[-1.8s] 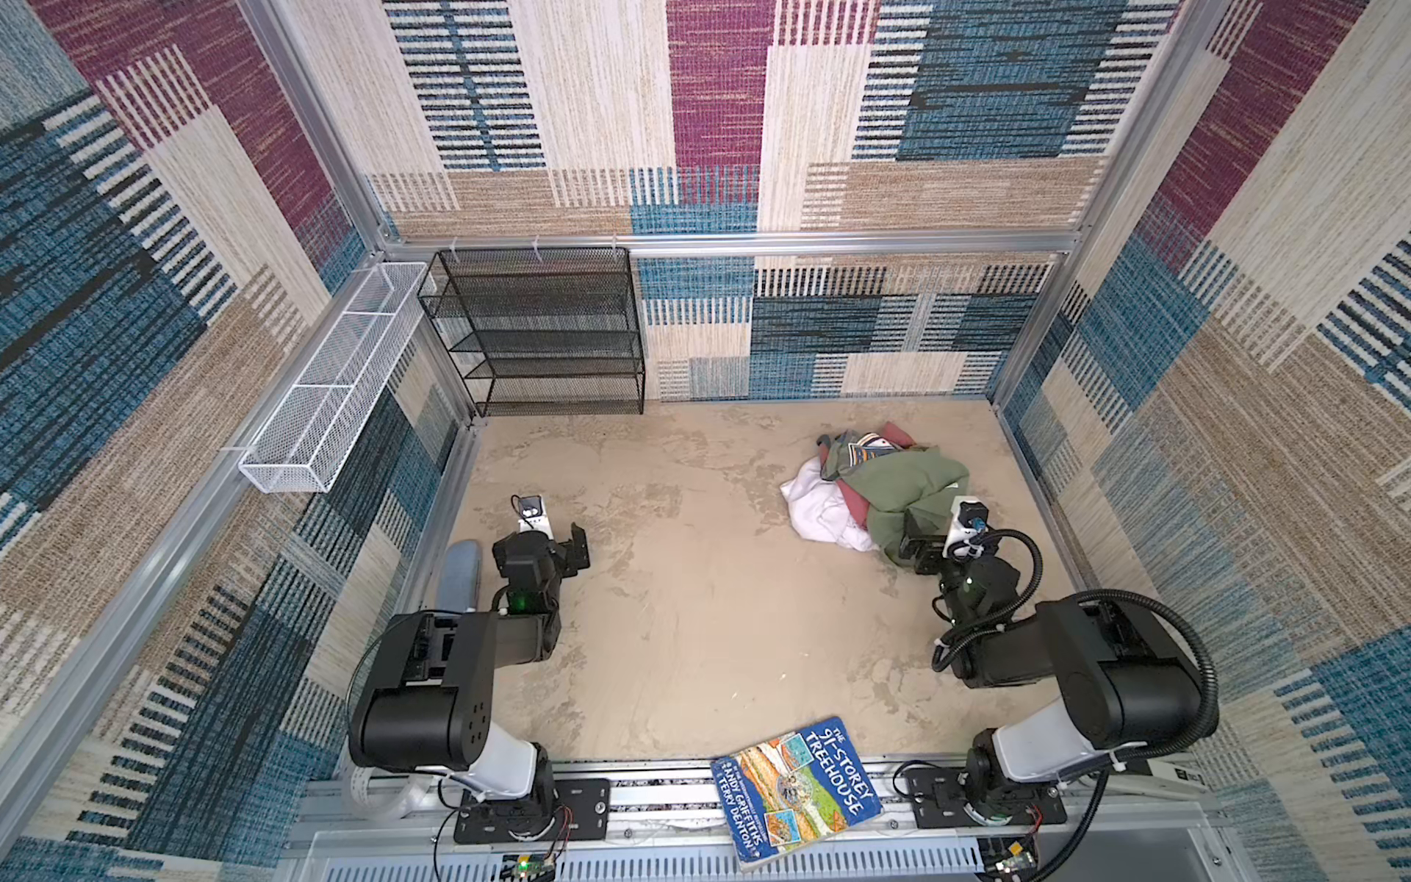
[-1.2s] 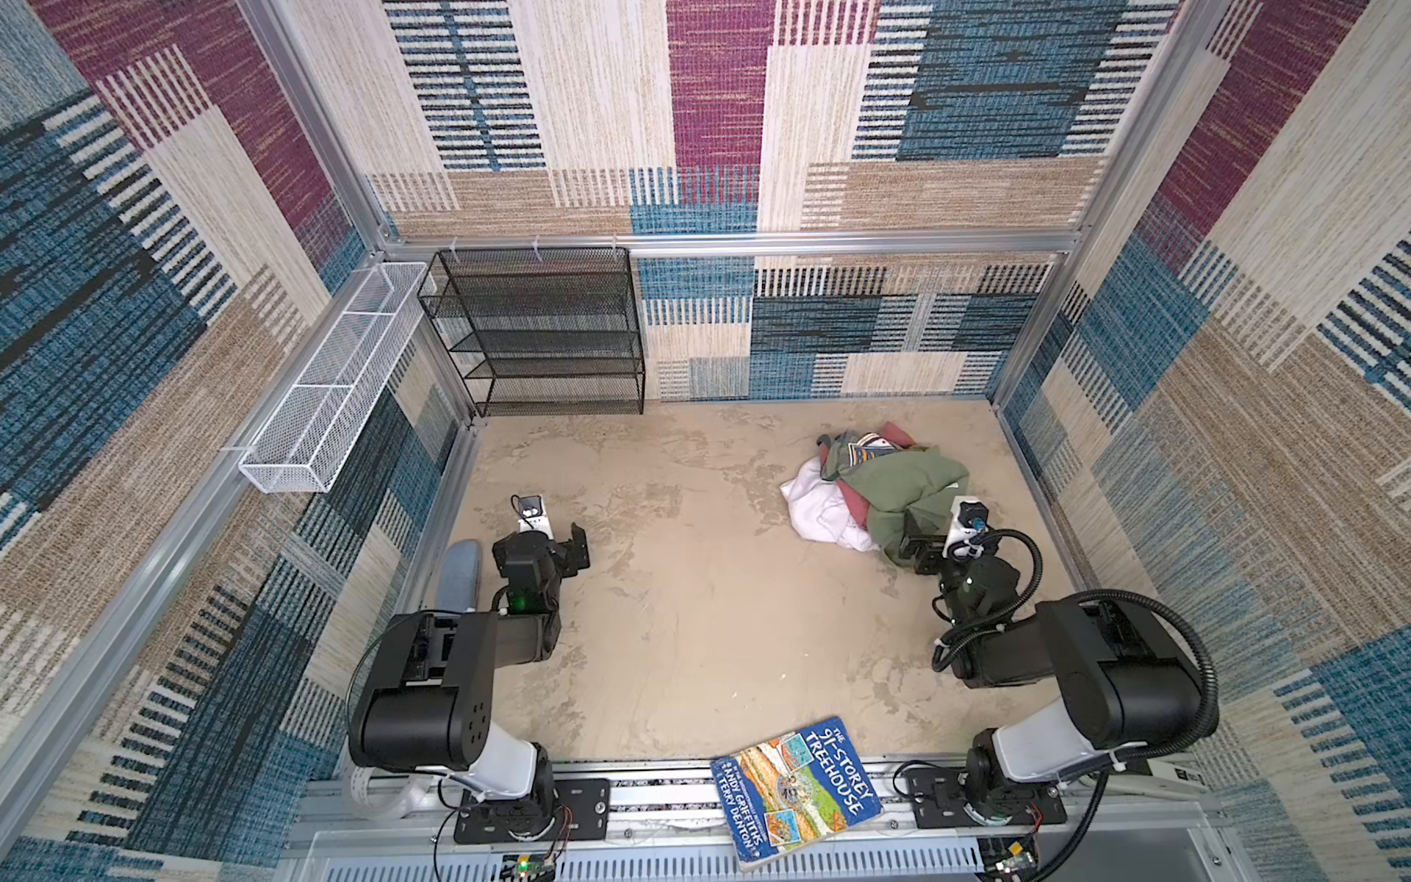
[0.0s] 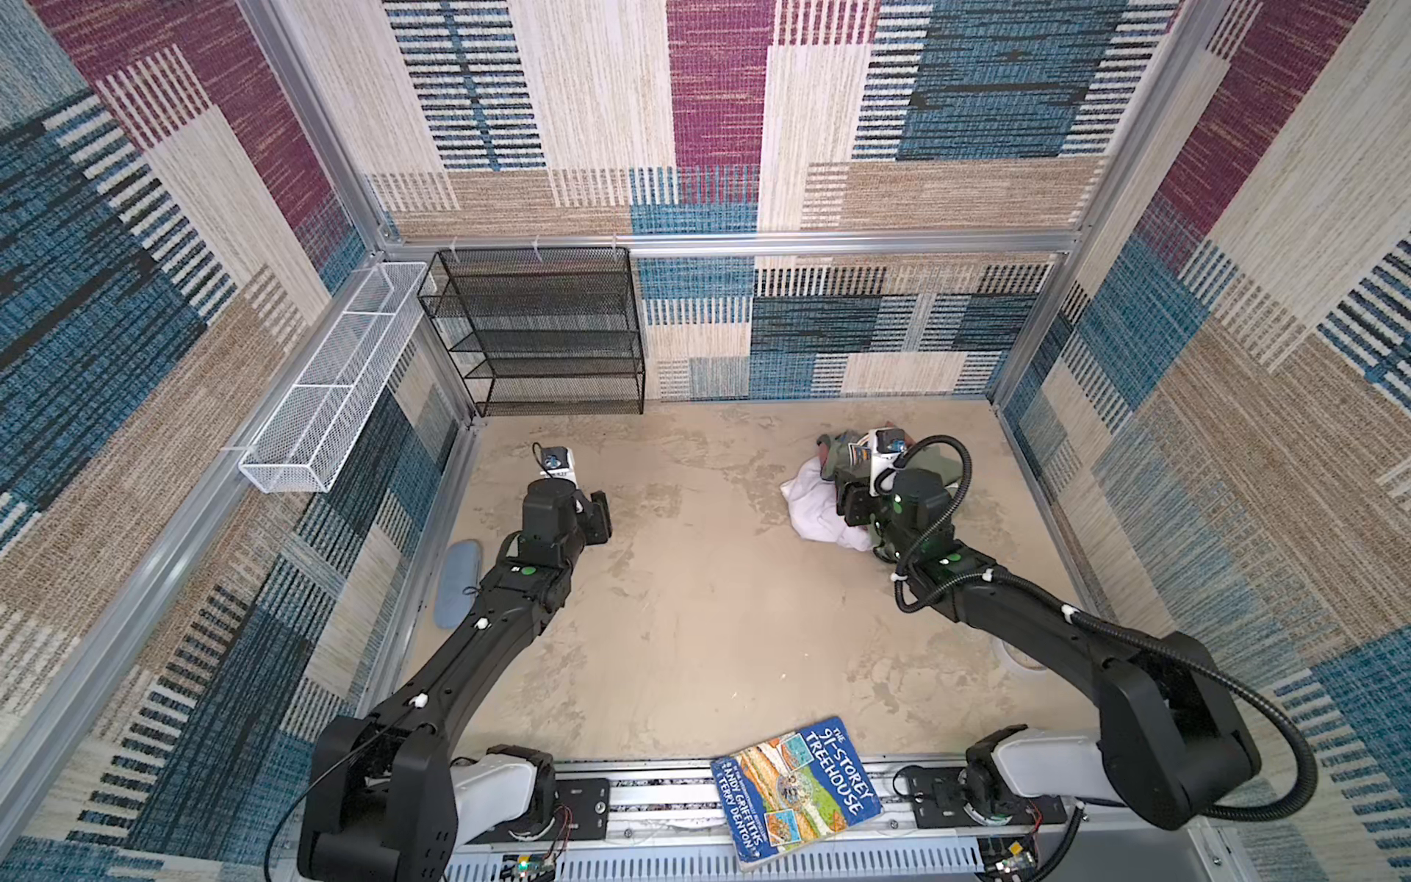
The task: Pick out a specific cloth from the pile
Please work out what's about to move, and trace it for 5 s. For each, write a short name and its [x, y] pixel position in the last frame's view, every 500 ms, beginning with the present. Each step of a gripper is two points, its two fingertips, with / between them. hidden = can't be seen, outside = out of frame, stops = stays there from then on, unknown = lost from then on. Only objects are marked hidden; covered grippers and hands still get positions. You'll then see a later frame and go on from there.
white cloth: [825, 507] [825, 507] [825, 507] [822, 506] [819, 506] [828, 487] [836, 458] [825, 430] [722, 451] [639, 498] [615, 542]
red cloth: [869, 476] [869, 476] [869, 476] [867, 476] [865, 481] [877, 503] [886, 519] [885, 519] [877, 511] [862, 493] [855, 485]
robot's left gripper: [564, 499]/[600, 495] [592, 509]/[626, 506] [594, 510]/[628, 507] [593, 513]/[626, 509] [590, 511]/[623, 508] [589, 506]/[622, 503] [588, 500]/[621, 496] [578, 488]/[611, 484] [545, 502]/[582, 495] [525, 540]/[563, 531] [520, 560]/[558, 550]
robot's right gripper: [836, 470]/[873, 466] [802, 510]/[831, 506] [802, 516]/[827, 514] [820, 516]/[821, 516] [827, 481]/[828, 481] [853, 444]/[855, 444] [862, 398]/[863, 398] [837, 367]/[838, 367] [730, 386]/[731, 386] [625, 438]/[626, 438] [595, 495]/[604, 488]

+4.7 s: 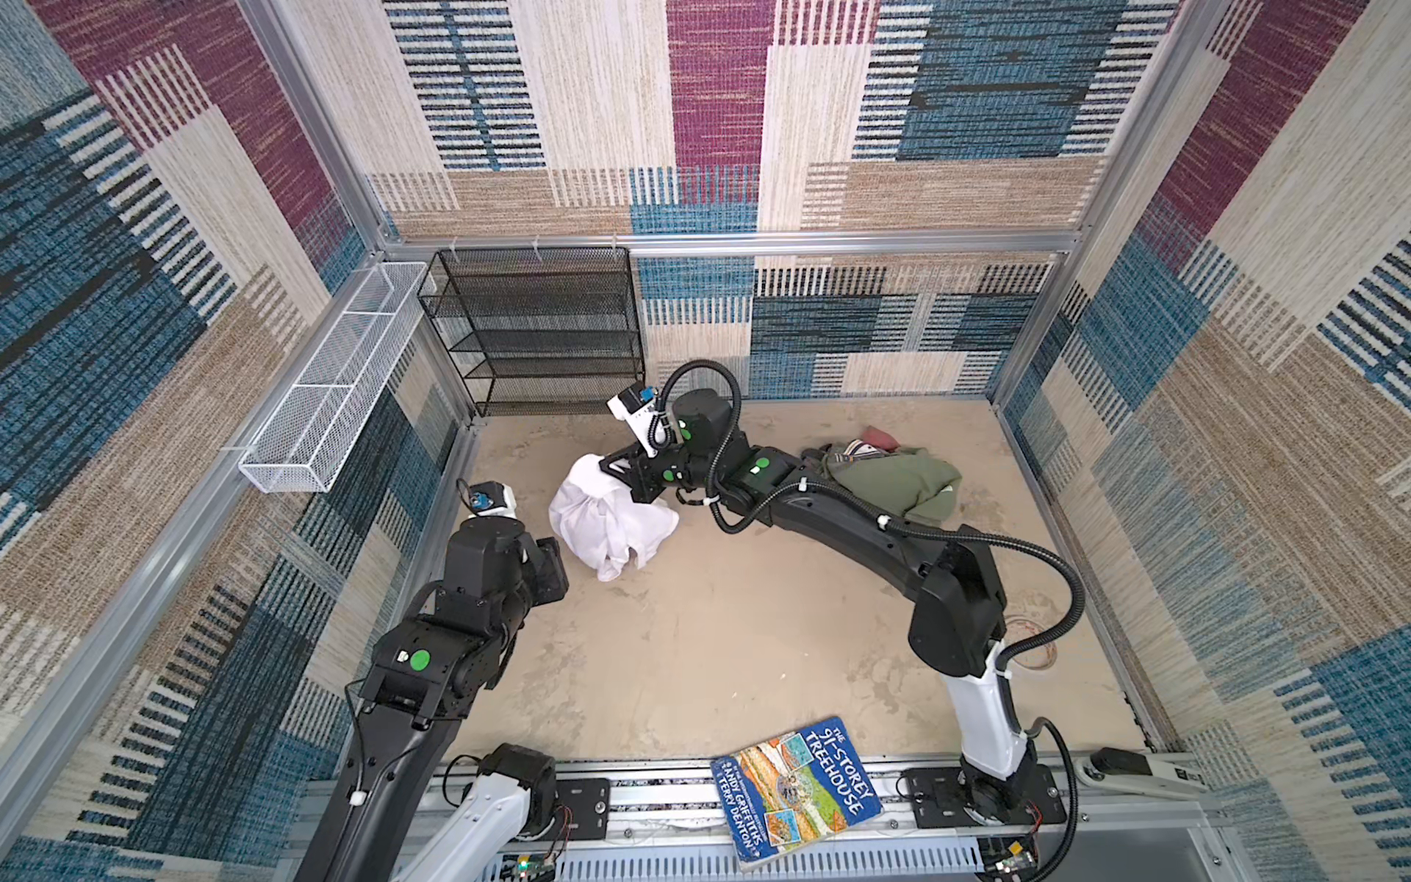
white cloth: [609, 518] [620, 558] [626, 553] [626, 553] [626, 553] [626, 553] [623, 558] [615, 568] [607, 571] [610, 557] [611, 556]
robot's left gripper: [519, 554]/[557, 545] [530, 561]/[567, 552] [573, 595]/[601, 587] [583, 616]/[612, 604] [588, 606]/[613, 597] [595, 603]/[605, 600] [589, 589]/[589, 589] [572, 560]/[572, 560] [568, 521]/[568, 521] [591, 482]/[591, 482] [619, 495]/[619, 495]
robot's right gripper: [603, 463]/[603, 463] [602, 512]/[622, 497] [662, 502]/[683, 491] [672, 505]/[691, 496] [676, 502]/[695, 494] [678, 502]/[697, 494] [679, 503]/[698, 496] [682, 505]/[700, 498] [684, 506]/[703, 498] [689, 504]/[707, 497] [701, 511]/[721, 504]

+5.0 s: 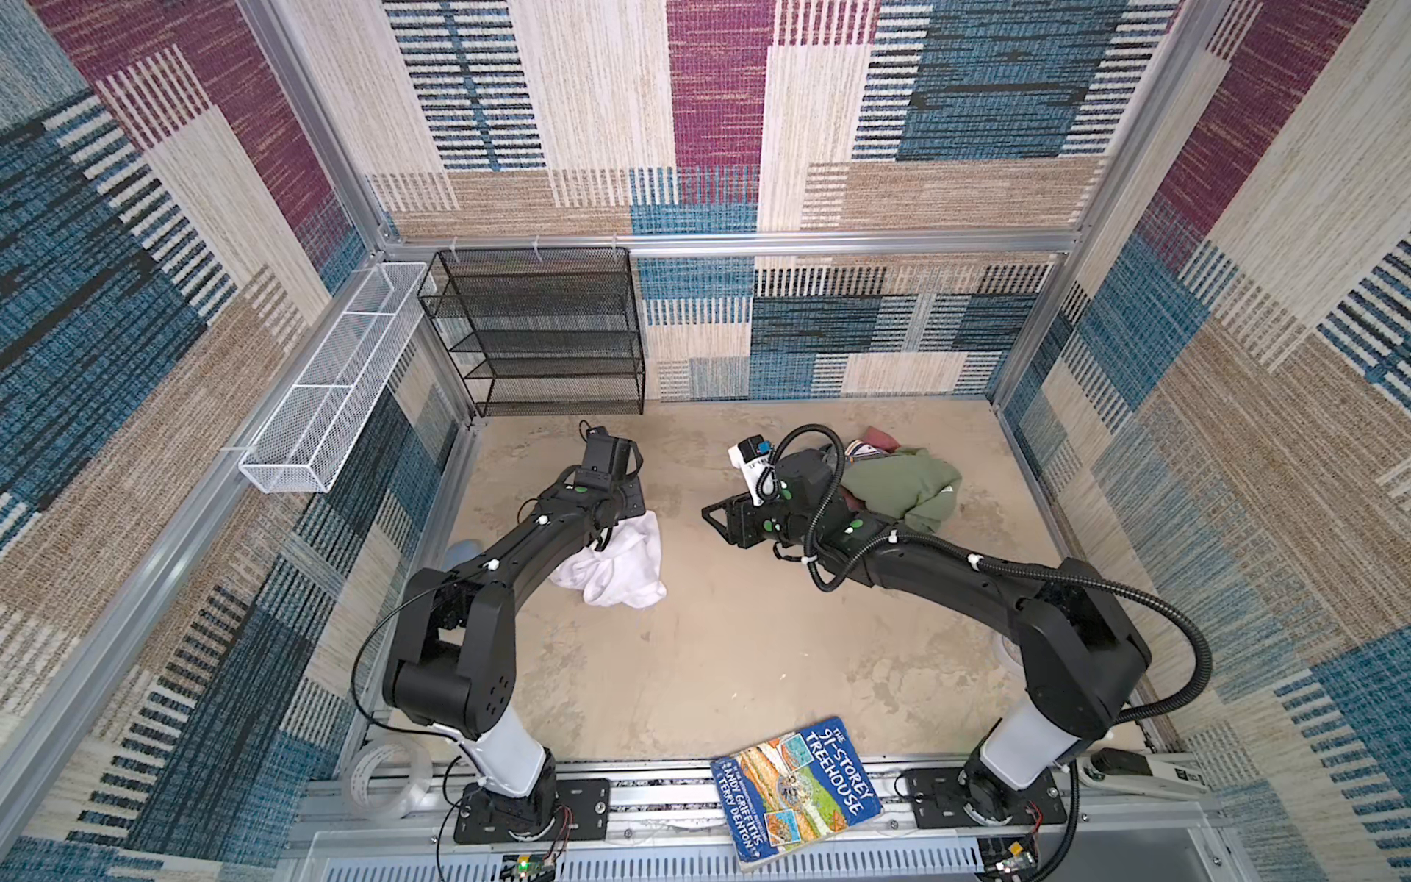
robot's left gripper: [621, 496]/[621, 496] [623, 496]/[629, 494] [600, 493]/[617, 489] [644, 573]/[658, 573] [651, 584]/[667, 584] [653, 599]/[669, 599] [651, 587]/[667, 587] [647, 596]/[661, 596] [654, 594]/[655, 594] [650, 568]/[650, 568] [629, 552]/[630, 552]
robot's right gripper: [703, 513]/[722, 505] [717, 521]/[738, 513] [718, 534]/[741, 525] [737, 518]/[759, 511] [748, 524]/[770, 518] stops

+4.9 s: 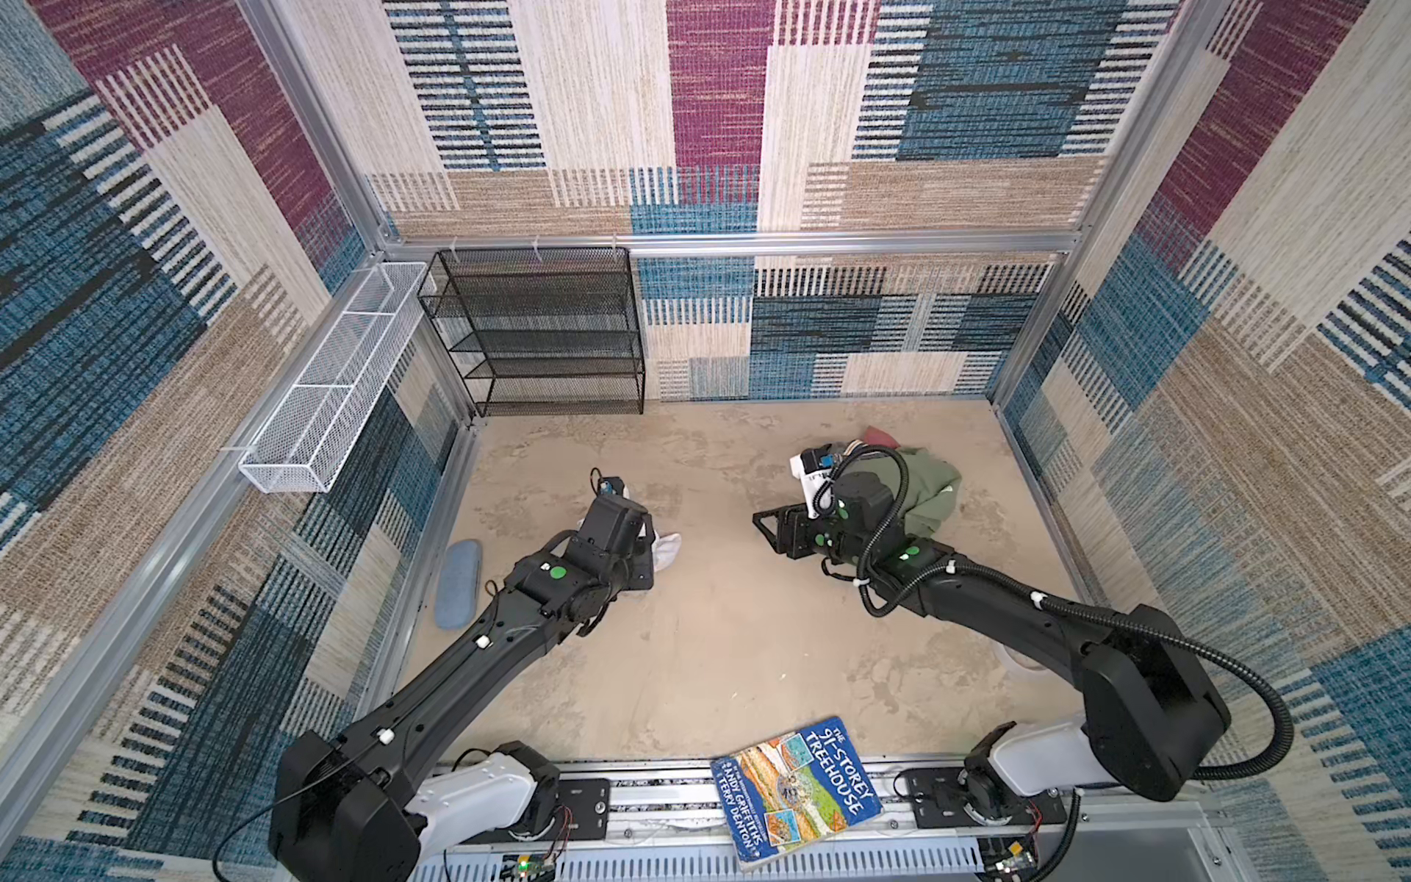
robot's left gripper: [632, 554]/[633, 554] [618, 532]/[619, 532] [591, 507]/[591, 507] [587, 520]/[598, 518] [625, 513]/[648, 513] [671, 582]/[700, 585] [682, 590]/[699, 592] [684, 573]/[684, 573] [636, 509]/[636, 509] [583, 524]/[583, 523] [567, 539]/[587, 531]
robot's right gripper: [754, 518]/[777, 513] [755, 517]/[778, 512] [755, 518]/[779, 512] [753, 513]/[777, 508] [761, 516]/[787, 511] [778, 512]/[804, 507] [781, 511]/[808, 507] [779, 508]/[806, 505] stops

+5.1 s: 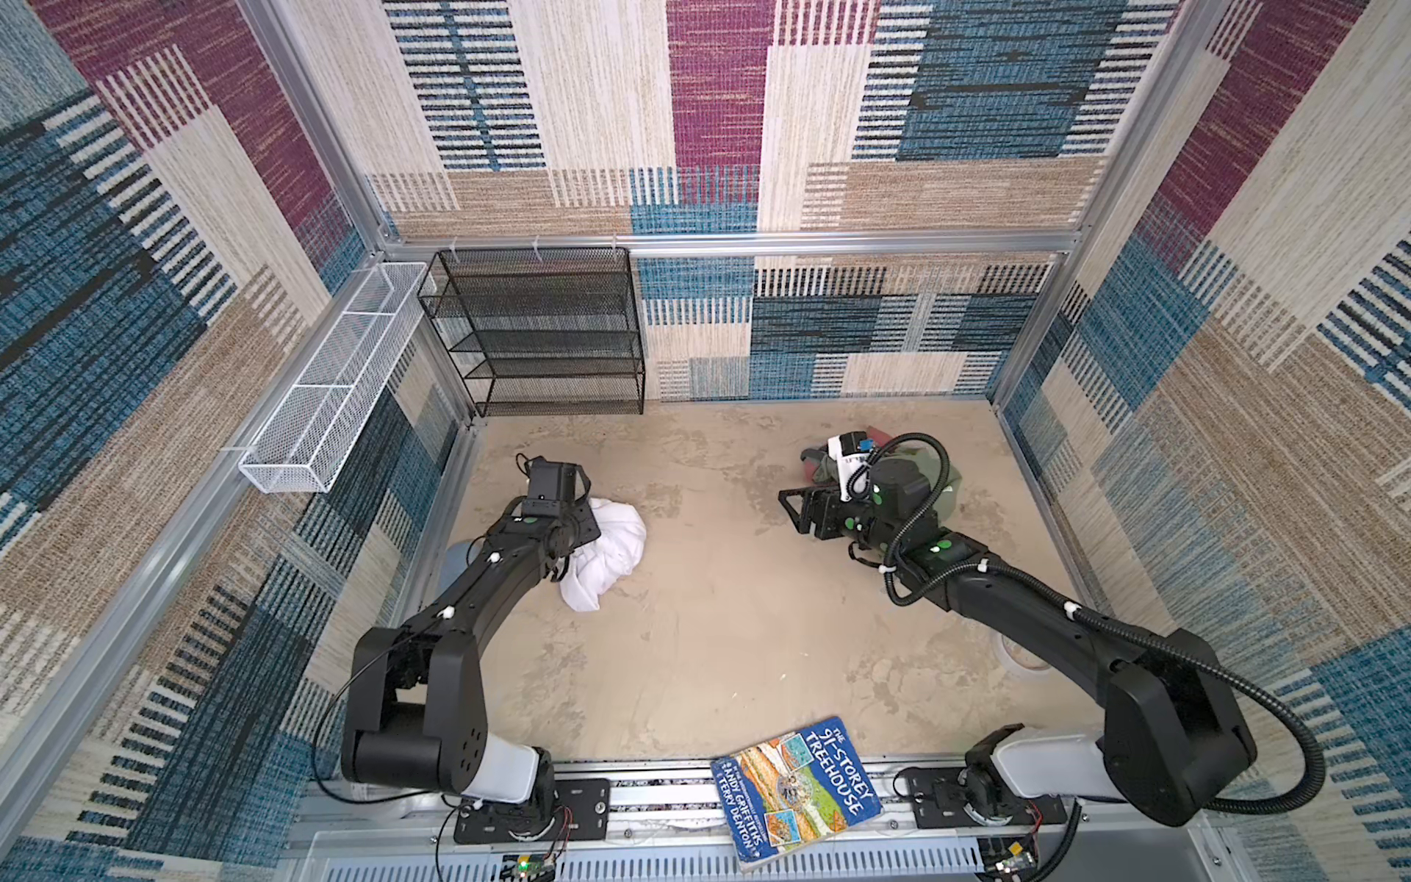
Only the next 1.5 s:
robot's left gripper: [563, 530]/[584, 521] [537, 519]/[571, 507] [525, 535]/[561, 530] [534, 536]/[568, 531]
robot's right gripper: [781, 494]/[816, 491] [892, 473]/[944, 481] [925, 516]/[982, 527] [913, 516]/[969, 521]

